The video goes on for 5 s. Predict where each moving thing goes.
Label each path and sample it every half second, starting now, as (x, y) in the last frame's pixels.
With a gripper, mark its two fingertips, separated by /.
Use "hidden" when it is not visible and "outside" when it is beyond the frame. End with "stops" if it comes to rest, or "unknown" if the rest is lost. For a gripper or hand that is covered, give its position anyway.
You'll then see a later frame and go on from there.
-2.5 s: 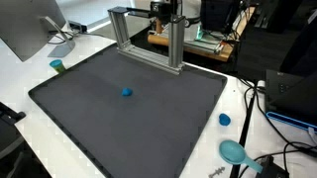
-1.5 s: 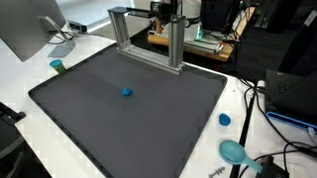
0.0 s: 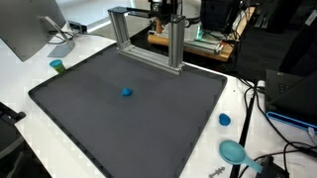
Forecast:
gripper: (150, 1)/(163, 4) (151, 5)/(162, 8) (151, 5)/(162, 8) (152, 4)/(164, 7) (153, 4)/(164, 7) (153, 6)/(163, 8) (153, 6)/(162, 9) (153, 9)/(162, 11) (153, 8)/(162, 10) (151, 3)/(166, 6) (152, 5)/(163, 8)

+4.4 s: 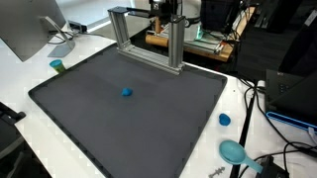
wooden roller with black grip block: (158, 32) (158, 33) (159, 33) (158, 33) (158, 33) (158, 33) (158, 33) (158, 33) (143, 30) (129, 35) (129, 44)
gripper: (151, 3)/(166, 6) (152, 5)/(163, 7) (152, 7)/(163, 9) (153, 8)/(162, 10) (152, 9)/(163, 11) (153, 10)/(162, 11) (153, 9)/(163, 10) (153, 9)/(161, 10) (138, 3)/(146, 4) (122, 12)/(128, 15) (121, 21)/(127, 24)

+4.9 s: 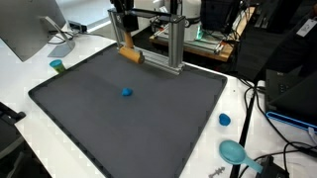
wooden roller with black grip block: (129, 43) (127, 56) (125, 70) (123, 74) (122, 77) (122, 78) (124, 78) (123, 79) (121, 80) (120, 81) (122, 81)
gripper: (121, 19)/(127, 22) (121, 43)/(127, 46) (119, 52)/(124, 56) (116, 53)/(120, 57) (115, 58)/(119, 62) (115, 59)/(120, 63) (117, 60)/(122, 65) (118, 61)/(123, 66) (116, 62)/(120, 66) (111, 63)/(114, 67) (115, 63)/(118, 68)

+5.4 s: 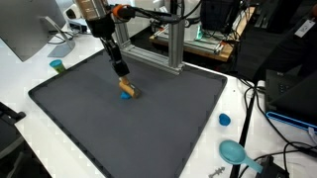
wooden roller with black grip block: (125, 81) (127, 79) (124, 71) (120, 76) (120, 81) (120, 83) (120, 83) (120, 84) (120, 83) (122, 82) (133, 77)
gripper: (117, 64)/(120, 68) (119, 63)/(124, 68) (116, 49)/(122, 53) (114, 60)/(118, 65) (113, 64)/(117, 70) (115, 64)/(119, 69) (115, 65)/(118, 70) (114, 65)/(117, 70) (113, 65)/(116, 70) (115, 64)/(118, 69) (124, 62)/(127, 67)

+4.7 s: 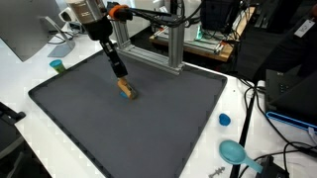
wooden roller with black grip block: (123, 81) (141, 75) (136, 71) (133, 67) (131, 68) (128, 72) (128, 70) (122, 73) (117, 77) (119, 81) (121, 80)
gripper: (116, 63)/(119, 69) (131, 60)/(135, 65) (128, 57)/(134, 62) (121, 49)/(131, 51) (115, 54)/(127, 55) (115, 58)/(127, 58) (113, 54)/(125, 50) (108, 59)/(120, 55) (105, 62)/(116, 59) (110, 67)/(121, 65) (111, 66)/(122, 64)

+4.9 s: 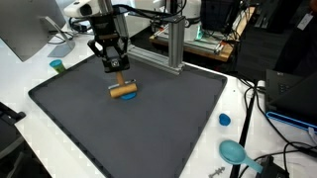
wooden roller with black grip block: (120, 80) (122, 83) (125, 88) (125, 82) (125, 82) (125, 81) (124, 80) stops
gripper: (111, 66)/(122, 64) (113, 69)/(124, 67) (115, 74)/(126, 71) (114, 67)/(126, 64) (115, 66)/(126, 63) (115, 67)/(126, 65) (115, 66)/(126, 65) (113, 67)/(124, 65) stops

